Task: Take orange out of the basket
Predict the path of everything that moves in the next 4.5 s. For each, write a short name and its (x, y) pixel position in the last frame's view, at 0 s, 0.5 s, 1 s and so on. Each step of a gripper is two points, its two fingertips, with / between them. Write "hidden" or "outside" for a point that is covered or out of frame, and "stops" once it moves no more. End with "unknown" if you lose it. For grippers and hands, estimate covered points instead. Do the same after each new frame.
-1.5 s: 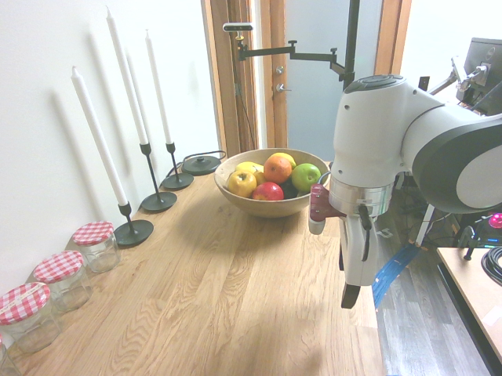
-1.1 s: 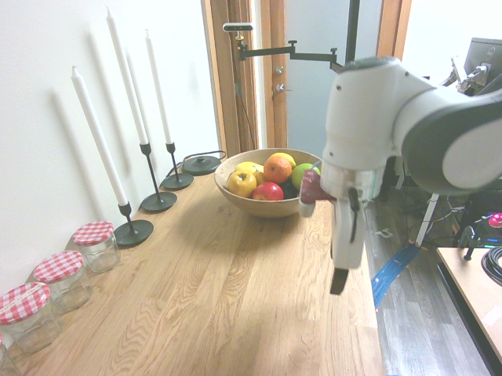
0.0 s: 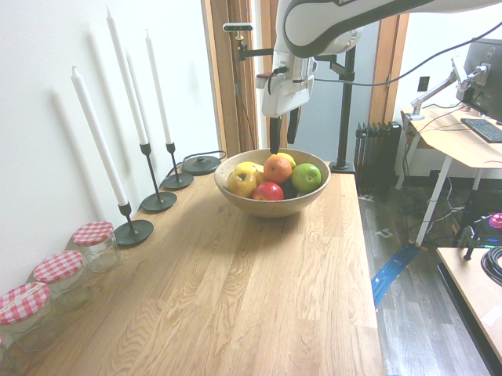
orange: (278, 170) (278, 170) (278, 170) (278, 170) (266, 156) (242, 144) (251, 210) (258, 263) (262, 273) (264, 273)
gripper: (290, 142)/(276, 151) (282, 153)/(268, 162) (282, 168)/(268, 178) (282, 168)/(268, 178) (268, 148)/(258, 154) (239, 134)/(229, 142) (252, 214)/(244, 232) (256, 256)/(248, 276) (263, 263)/(256, 283) (264, 260)/(256, 283)

